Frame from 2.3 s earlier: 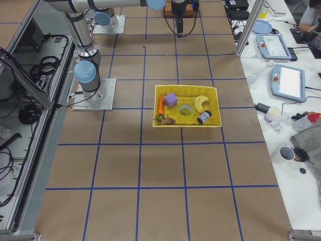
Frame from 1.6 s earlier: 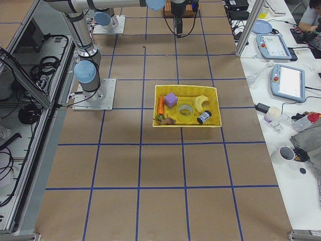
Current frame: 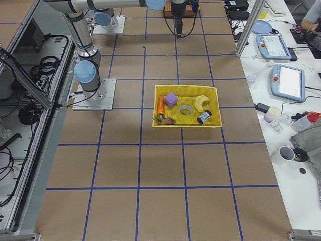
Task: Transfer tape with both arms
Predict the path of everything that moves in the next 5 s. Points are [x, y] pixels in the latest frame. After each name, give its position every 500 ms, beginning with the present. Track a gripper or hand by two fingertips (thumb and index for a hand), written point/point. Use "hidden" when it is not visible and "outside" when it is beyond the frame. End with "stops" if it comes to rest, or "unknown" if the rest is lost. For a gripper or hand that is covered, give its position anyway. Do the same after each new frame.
yellow tape roll: [186, 112] [186, 112] [186, 112] [186, 112] [186, 112] [186, 112] [186, 112] [186, 112] [186, 112] [186, 112] [187, 105]
human hand: outside outside outside outside outside outside outside [292, 23]/[290, 26] [296, 26]/[297, 28] [301, 29]/[305, 31] [310, 24]/[307, 27]
robot's right gripper: [177, 28]/[179, 38] [177, 29]/[178, 38] [176, 29]/[178, 38] [177, 30]/[179, 40] [182, 43]/[185, 54] [186, 73]/[194, 85] [187, 102]/[197, 112] [186, 109]/[195, 118] [185, 113]/[191, 120] [187, 116]/[189, 118] [189, 114]/[191, 116]

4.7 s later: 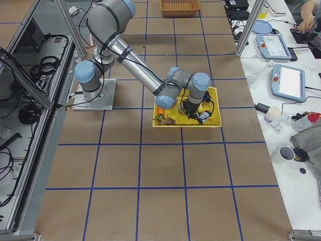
yellow tape roll: [186, 112] [188, 100] [190, 85] [188, 70] [183, 55] [176, 48] [168, 51] [161, 53] stops
human hand: [302, 30]/[307, 32] [310, 25]/[307, 28] [310, 27]/[307, 30] [310, 29]/[307, 31] outside outside outside outside outside outside outside
robot's left gripper: outside outside outside outside outside outside outside outside outside [178, 15]/[178, 21] [169, 36]/[169, 41]
robot's right gripper: [187, 115]/[189, 118] [191, 112]/[193, 114] [195, 95]/[197, 97] [195, 72]/[196, 74] [188, 54]/[189, 56] [174, 50]/[175, 52] [164, 53]/[165, 55] [163, 52]/[164, 56] [170, 43]/[172, 51] [174, 36]/[174, 45] [171, 29]/[172, 38]

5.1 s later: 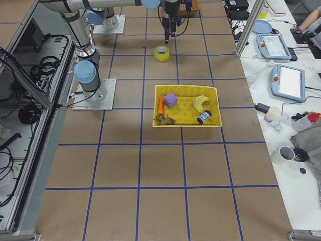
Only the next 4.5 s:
yellow tape roll: [161, 53] [161, 54] [162, 54] [170, 37] [178, 19] hidden hidden hidden hidden hidden
robot's left gripper: [167, 37]/[168, 43] [163, 43]/[163, 49] [162, 47]/[162, 50] [166, 41]/[167, 43] [177, 14]/[177, 16] outside outside outside outside outside

